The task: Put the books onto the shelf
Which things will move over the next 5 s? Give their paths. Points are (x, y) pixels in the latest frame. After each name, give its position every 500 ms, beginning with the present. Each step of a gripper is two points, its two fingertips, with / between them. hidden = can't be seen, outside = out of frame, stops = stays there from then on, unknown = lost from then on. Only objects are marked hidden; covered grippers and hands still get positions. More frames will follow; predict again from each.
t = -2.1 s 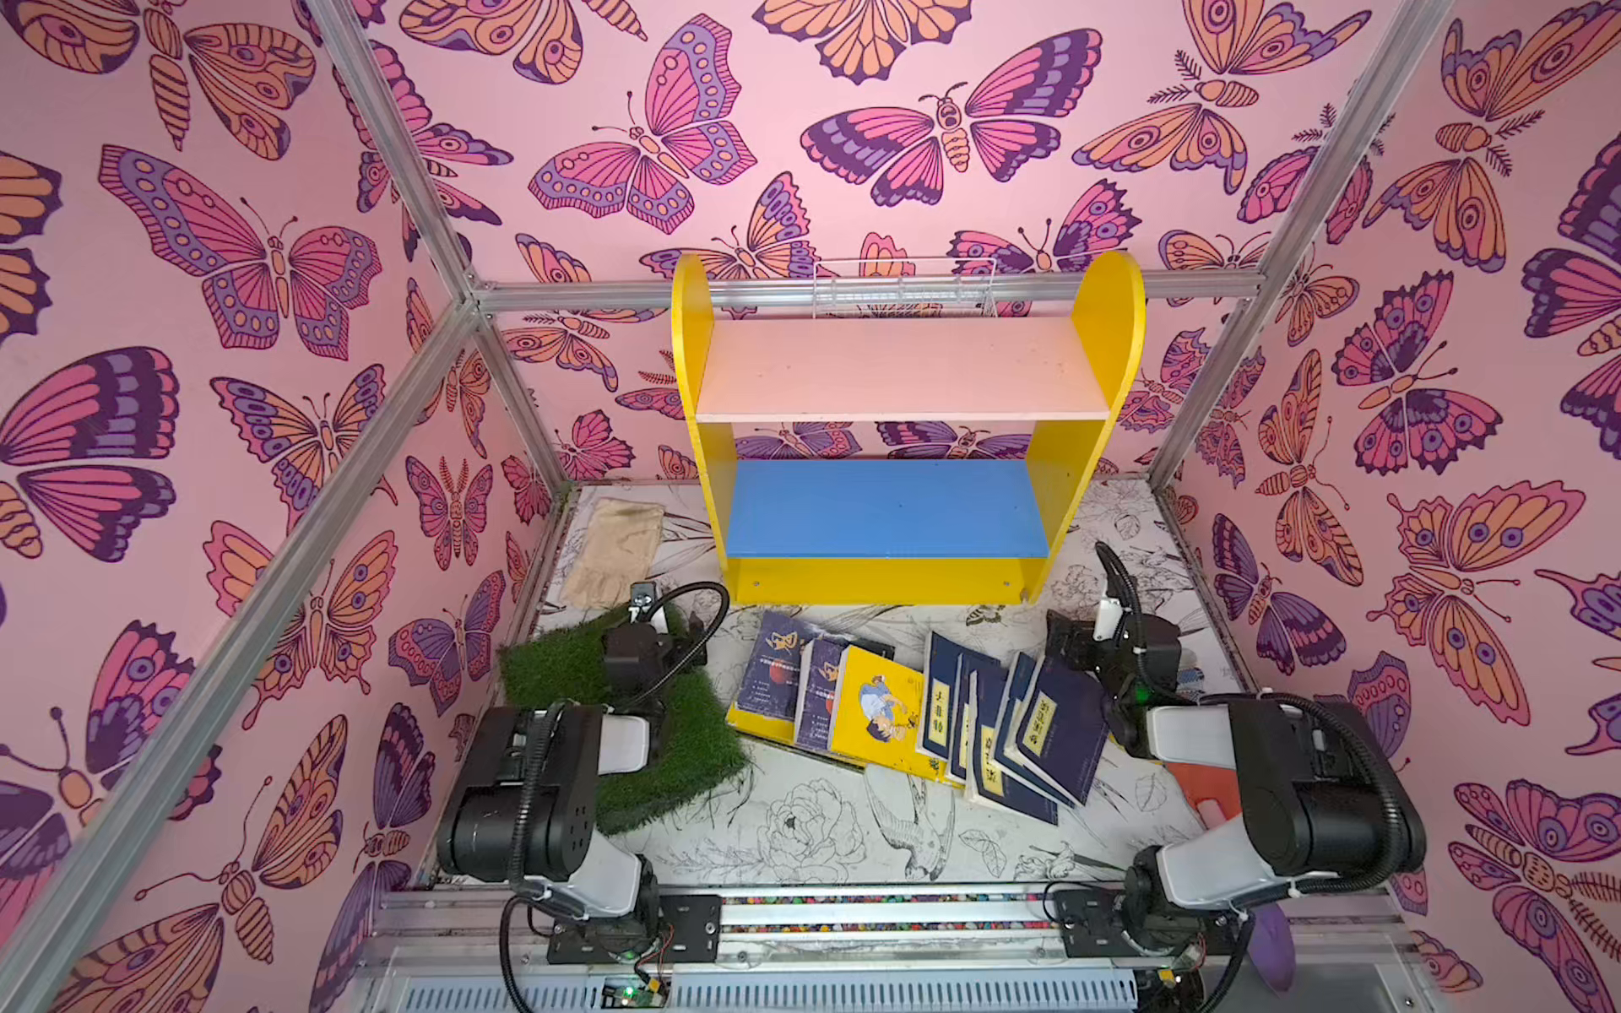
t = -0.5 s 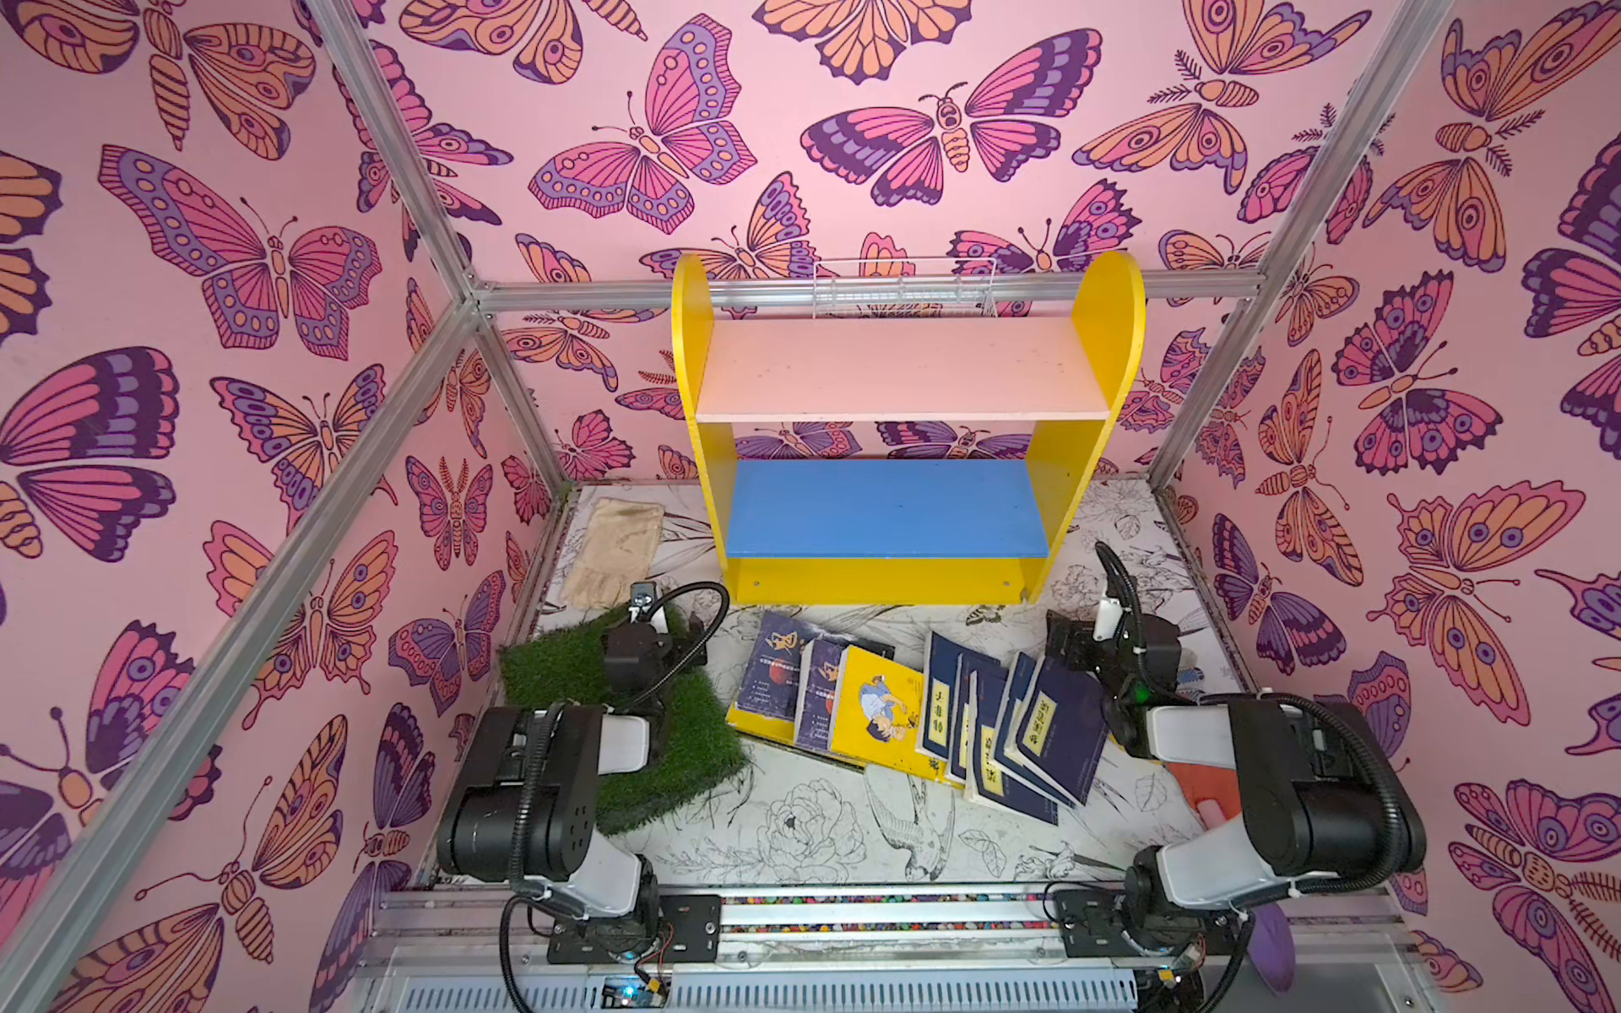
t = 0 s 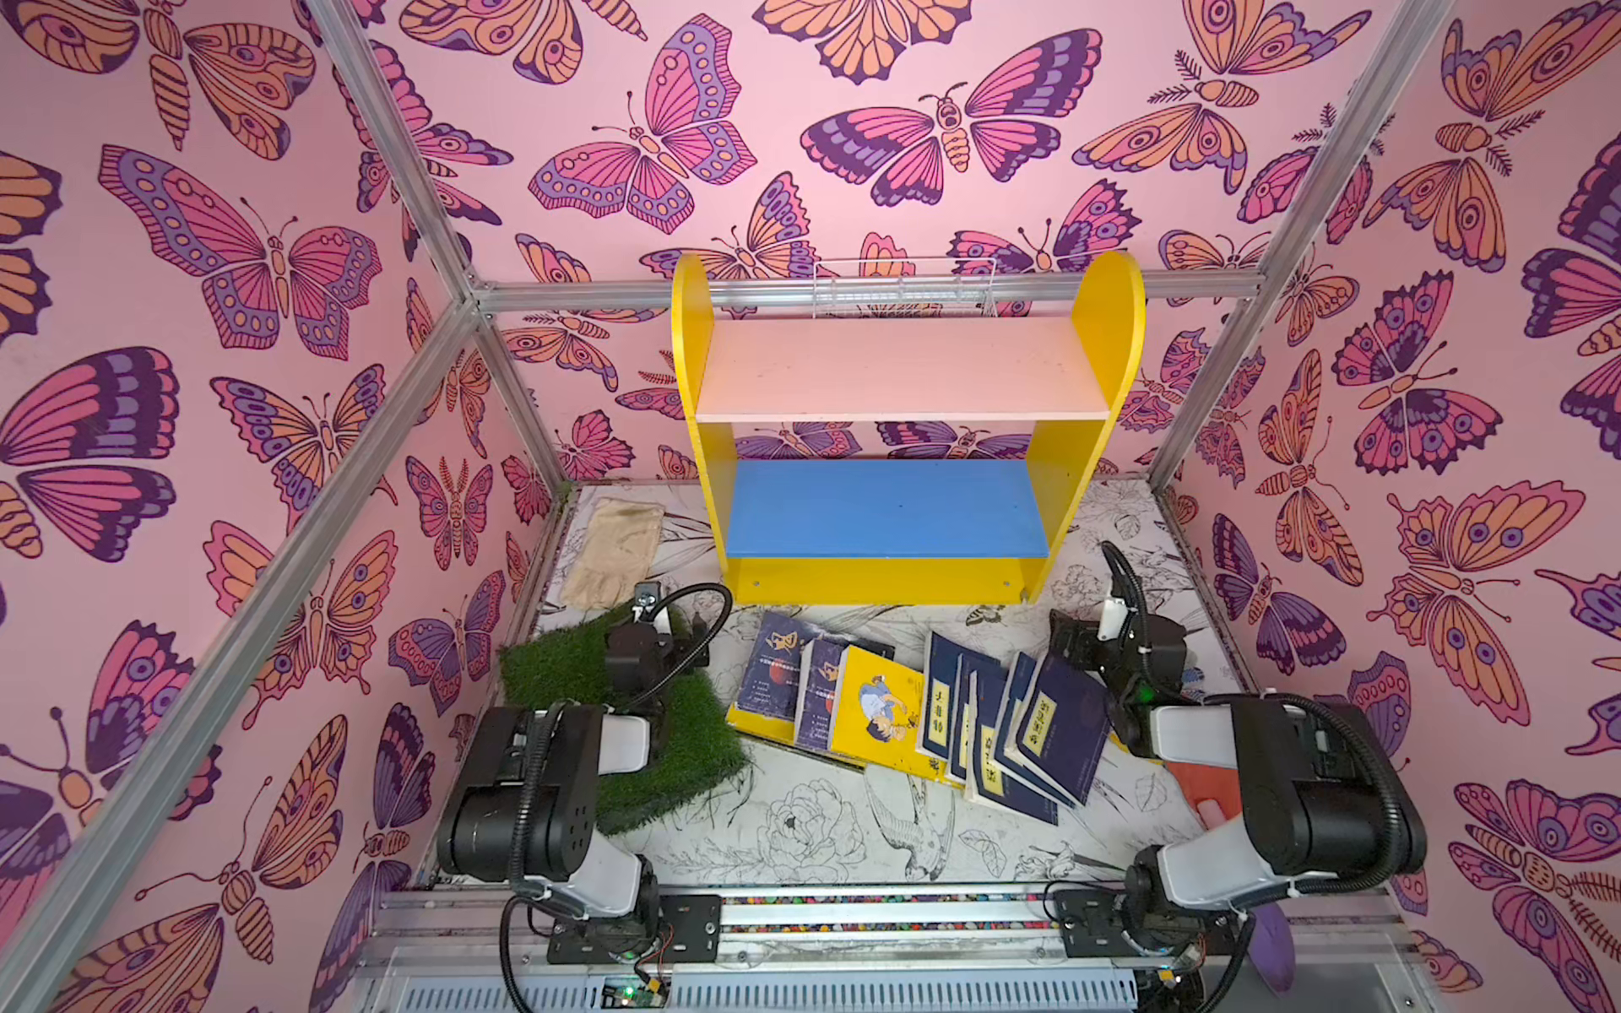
navy book with yellow label: (1059, 724) (1059, 724) (1059, 724) (1057, 723) (1033, 702) (1007, 693) (981, 685) (955, 676) (941, 676) (927, 676) (921, 675)
blue book with yellow label: (1041, 729) (1041, 729) (1041, 729) (1040, 728) (1026, 714) (1000, 708) (973, 702) (947, 696) (935, 695) (922, 694) (916, 693)
robot's left gripper: (637, 618)/(697, 616) (570, 600)/(636, 571) (733, 624)/(800, 616) (974, 659)/(1027, 700) (964, 677)/(1013, 715) (943, 654)/(989, 672) (928, 649)/(967, 661) (933, 647)/(937, 648) (920, 650)/(927, 652) (899, 648)/(906, 648) (897, 647)/(904, 647)
robot's right gripper: (1052, 614)/(1111, 617) (1073, 588)/(1135, 595) (1100, 631)/(1149, 676) (1068, 727)/(1109, 775) (1036, 698)/(1072, 738) (985, 702)/(1021, 723) (965, 712)/(993, 723) (962, 694)/(988, 706) (980, 658)/(1002, 675) (958, 681)/(968, 690) (953, 683)/(963, 694)

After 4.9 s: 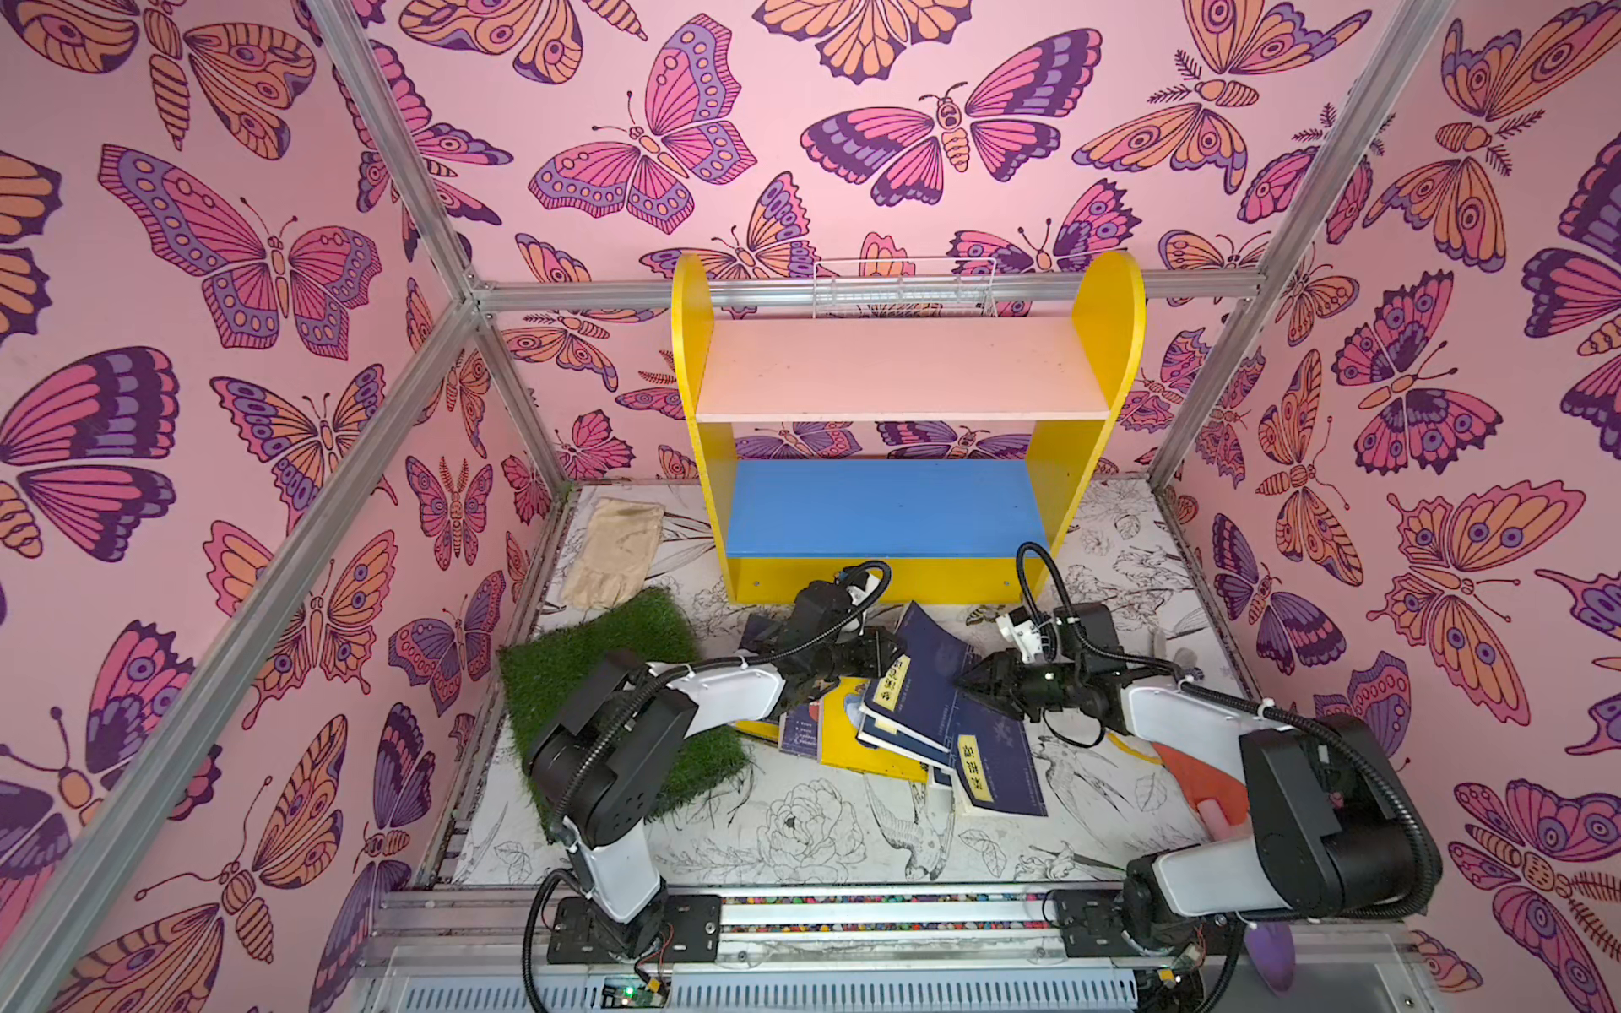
navy book with yellow label: (922, 676) (916, 670) (911, 663) (907, 661) (904, 658) (906, 658) (908, 659) (910, 664) (911, 657) (940, 581) (983, 511)
navy book with yellow label: (993, 747) (993, 747) (993, 747) (993, 746) (993, 745) (995, 745) (998, 746) (1005, 752) (1016, 762) stops
navy book with yellow label: (968, 722) (968, 722) (968, 722) (968, 722) (968, 722) (969, 722) (973, 725) (980, 731) (989, 738) stops
robot's left gripper: (897, 647)/(904, 647) (892, 642)/(899, 642) (888, 638)/(895, 638) (884, 636)/(891, 637) (880, 635)/(887, 635) (879, 633)/(885, 634) (880, 635)/(887, 636) (885, 642)/(891, 643) (878, 647)/(903, 651) (789, 625)/(841, 612) (781, 644)/(835, 629)
robot's right gripper: (953, 683)/(964, 694) (948, 670)/(958, 682) (946, 664)/(953, 674) (938, 666)/(947, 678) (934, 658)/(943, 671) (932, 647)/(942, 661) (929, 632)/(938, 644) (938, 642)/(942, 647) (941, 671)/(943, 672) (951, 583)/(952, 584) (1009, 519)/(1010, 522)

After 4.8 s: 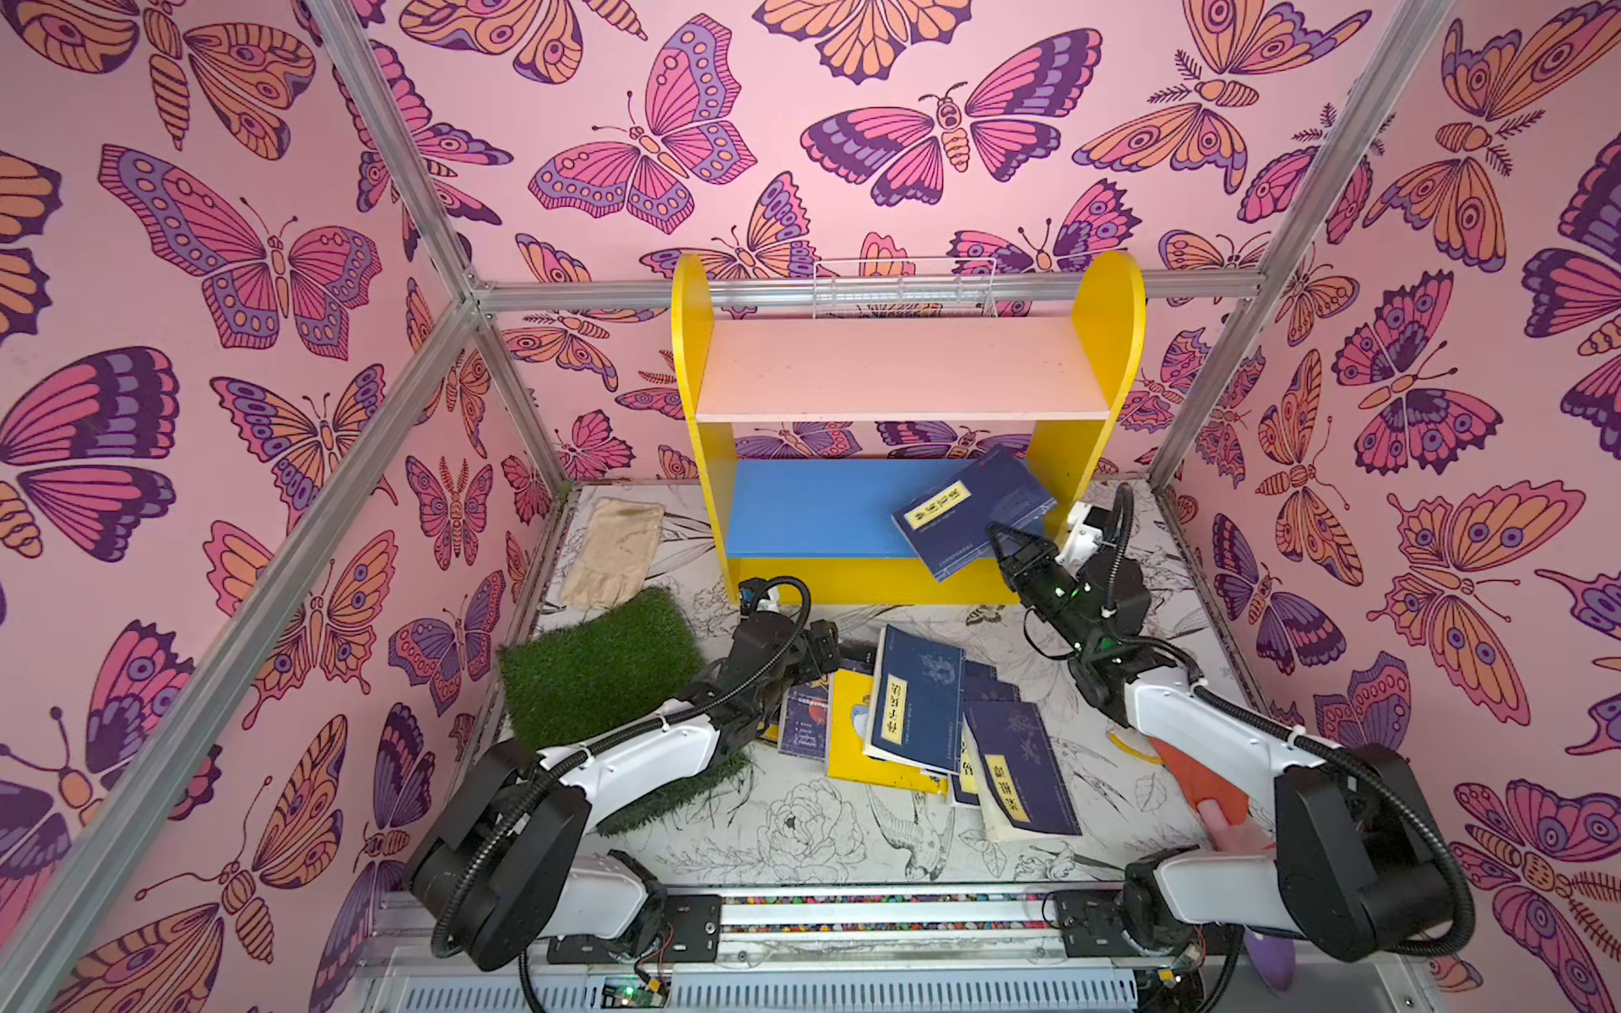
navy book with yellow label: (1021, 765) (1021, 765) (1021, 765) (1021, 765) (1021, 765) (1021, 765) (1021, 765) (1033, 773) (1038, 777) (1043, 782) (1054, 787)
robot's left gripper: (781, 642)/(834, 627) (782, 644)/(836, 630) (782, 646)/(836, 632) (782, 647)/(836, 633) (784, 649)/(837, 635) (787, 657)/(841, 643) (787, 660)/(842, 646) (806, 649)/(864, 645) (813, 646)/(872, 649) (831, 639)/(890, 653) (857, 653)/(904, 672)
robot's right gripper: (992, 526)/(992, 529) (1005, 527)/(1006, 530) (1001, 515)/(1006, 546) (993, 527)/(1006, 562) (1002, 553)/(1016, 566) (986, 581)/(986, 581) (980, 561)/(980, 561) (987, 562)/(987, 562) (978, 645)/(995, 651) (958, 707)/(976, 713) (947, 701)/(961, 708)

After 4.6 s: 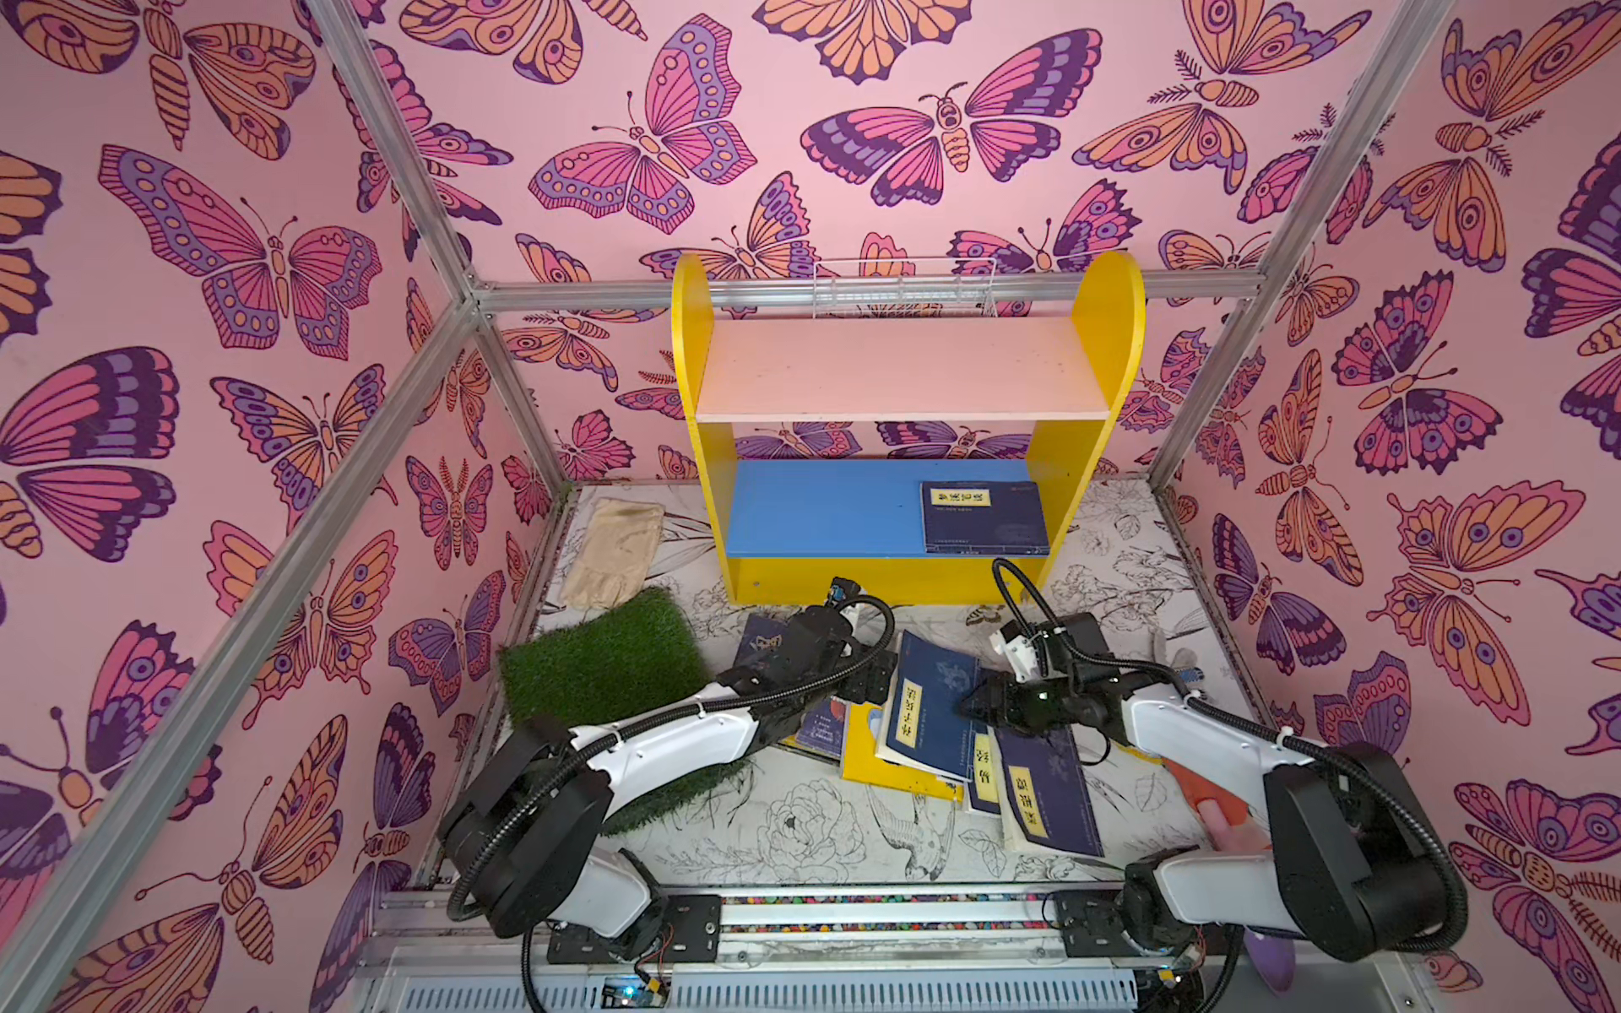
blue book with yellow label: (932, 707) (919, 705) (905, 703) (892, 702) (894, 702) (874, 697) (867, 698) (864, 695) (881, 620) (940, 557) (940, 562)
navy book with yellow label: (1044, 783) (1056, 788) (1069, 793) (1082, 798) stops
navy book with yellow label: (1011, 752) (1020, 758) (1029, 764) stops
navy book with yellow label: (980, 729) (990, 734) (1000, 739) stops
yellow picture book: (904, 739) (913, 746) (921, 753) stops
purple illustrated book: (838, 709) (851, 715) (864, 721) (876, 727) stops
robot's left gripper: (841, 642)/(898, 660) (859, 656)/(902, 674) (856, 660)/(890, 670) (846, 662)/(880, 668) (844, 665)/(878, 671) (836, 664)/(870, 668) (835, 663)/(868, 665) (832, 662)/(865, 663) (767, 609)/(817, 597) (851, 630)/(895, 626) (895, 616)/(917, 615)
robot's right gripper: (956, 710)/(973, 717) (943, 697)/(956, 703) (931, 696)/(932, 696) (925, 688)/(938, 694) (927, 697)/(943, 703) (908, 680)/(916, 685) (902, 678)/(908, 682) (896, 686)/(898, 687) (916, 615)/(917, 616) (969, 567)/(970, 569) (967, 575)/(968, 576)

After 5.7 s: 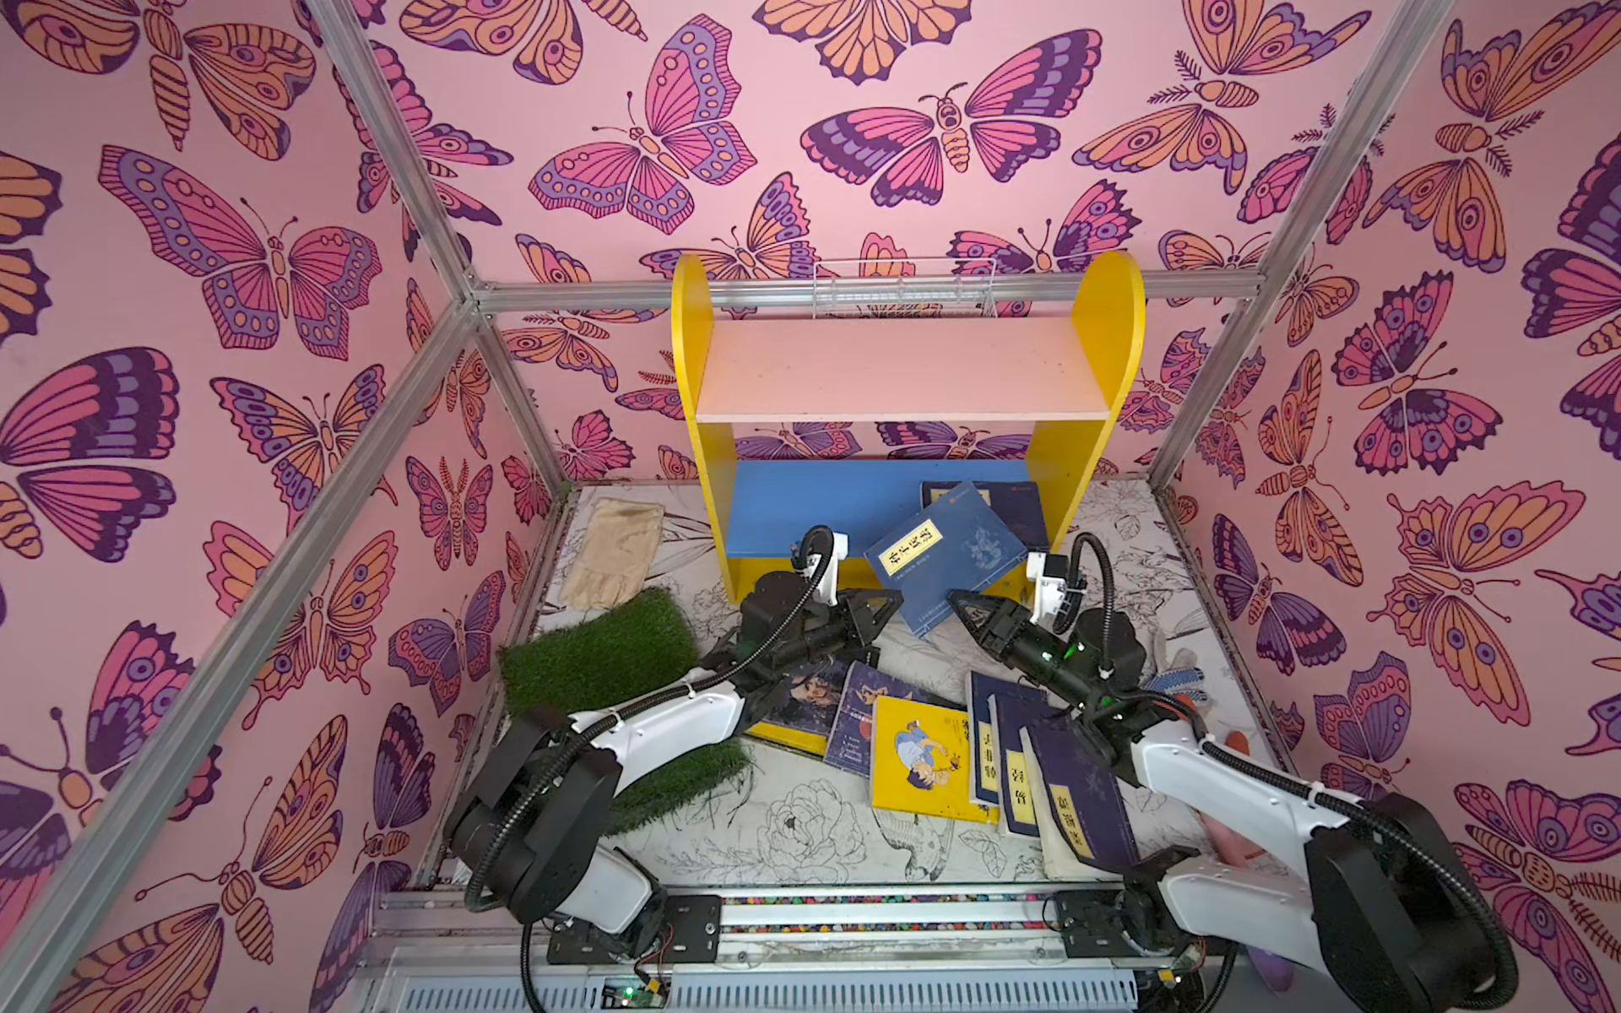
blue book with yellow label: (945, 557) (953, 544) (975, 509) stops
robot's left gripper: (900, 597)/(902, 597) (884, 597)/(906, 593) (799, 619)/(834, 607) (793, 624)/(829, 614) (788, 628)/(825, 618) (788, 629)/(825, 618) (791, 625)/(827, 614) stops
robot's right gripper: (950, 596)/(955, 602) (946, 595)/(947, 597) (962, 538)/(963, 540) (971, 513)/(971, 516) (971, 525)/(971, 528) (965, 525)/(968, 541) (963, 518)/(969, 538) (963, 528)/(969, 549) (960, 538)/(967, 558) (984, 537)/(989, 550) (982, 538)/(987, 550)

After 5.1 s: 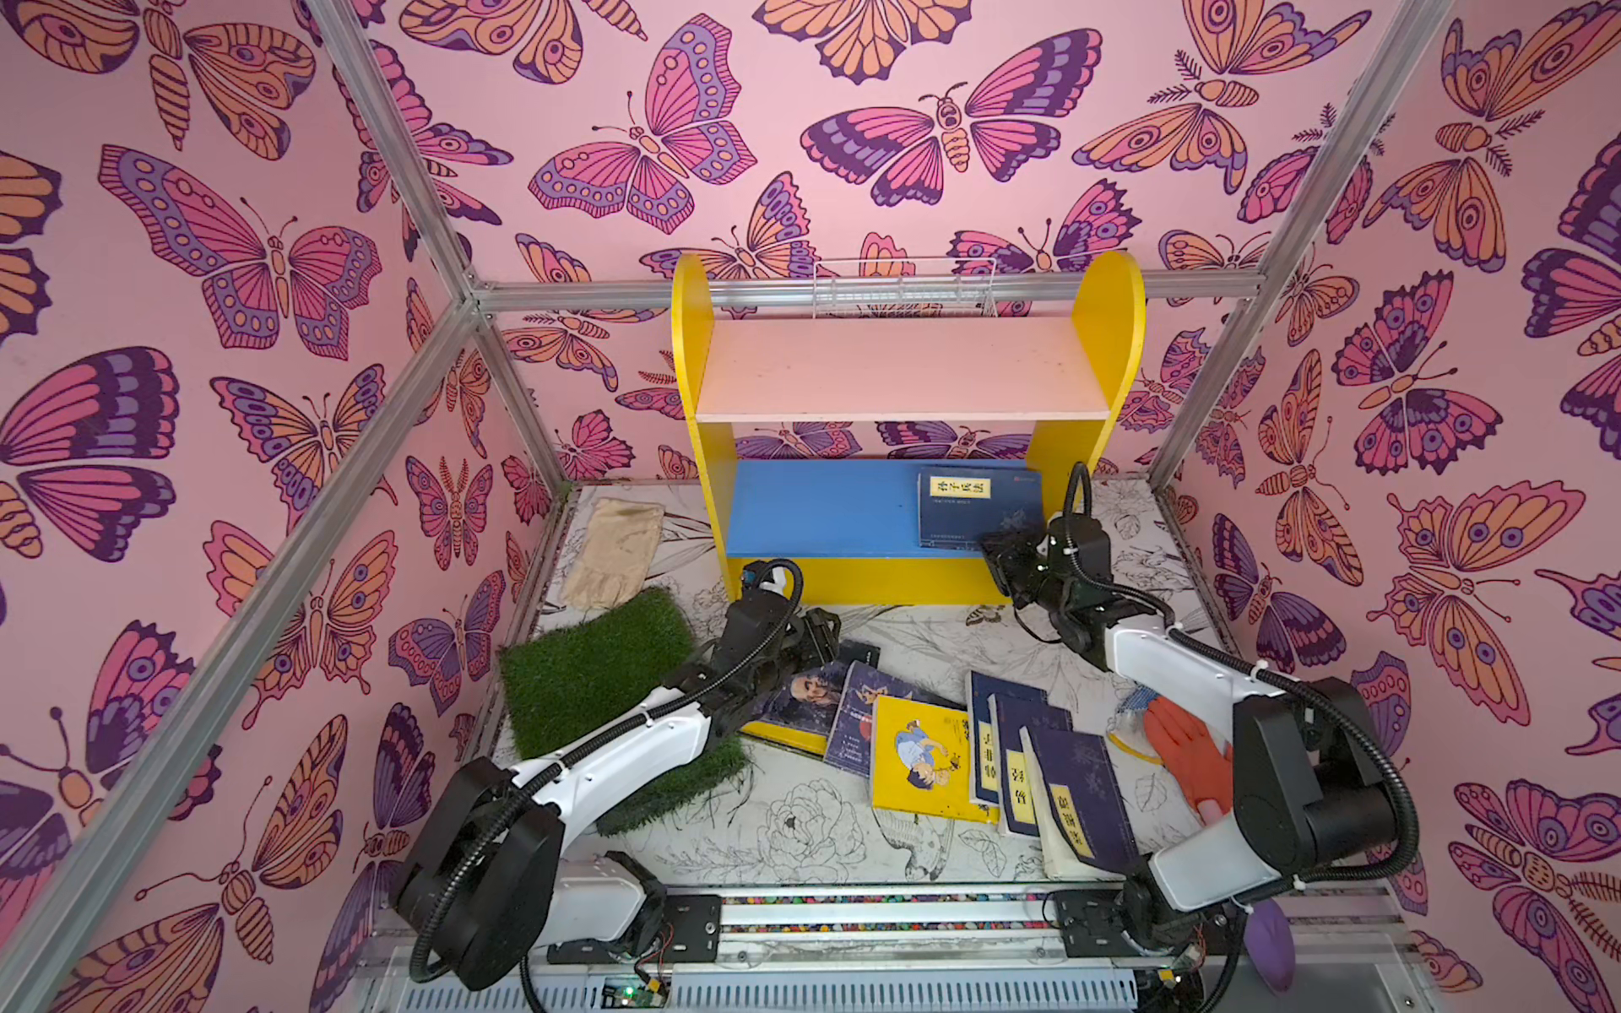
navy book with yellow label: (1082, 798) (1082, 798) (1082, 798) (1082, 798) (1049, 791) (1026, 783) (1036, 780) (1024, 774) (996, 743) (990, 728) (985, 745)
navy book with yellow label: (1038, 770) (1038, 770) (1038, 770) (1038, 770) (1022, 770) (1012, 772) (1018, 775) (1009, 772) (981, 750) (971, 736) (973, 750)
navy book with yellow label: (1011, 745) (1011, 745) (1011, 745) (1011, 745) (998, 749) (988, 753) (988, 755) (982, 755) (965, 747) stops
robot's left gripper: (802, 631)/(838, 619) (804, 629)/(840, 619) (843, 627)/(884, 627) (932, 664)/(977, 696) (950, 707)/(986, 752) (943, 709)/(976, 746) (943, 713)/(972, 745) (941, 714)/(970, 746) (932, 698)/(957, 722) (957, 669)/(962, 673) (951, 698)/(955, 705)
robot's right gripper: (982, 538)/(986, 550) (976, 540)/(981, 552) (1013, 555)/(1022, 570) (1094, 734)/(1132, 787) (1071, 749)/(1108, 801) (972, 665)/(997, 705) (1013, 664)/(1053, 698) (1062, 775)/(1110, 825) (992, 753)/(1018, 802) (1014, 719)/(1046, 765) (1033, 671)/(1058, 702)

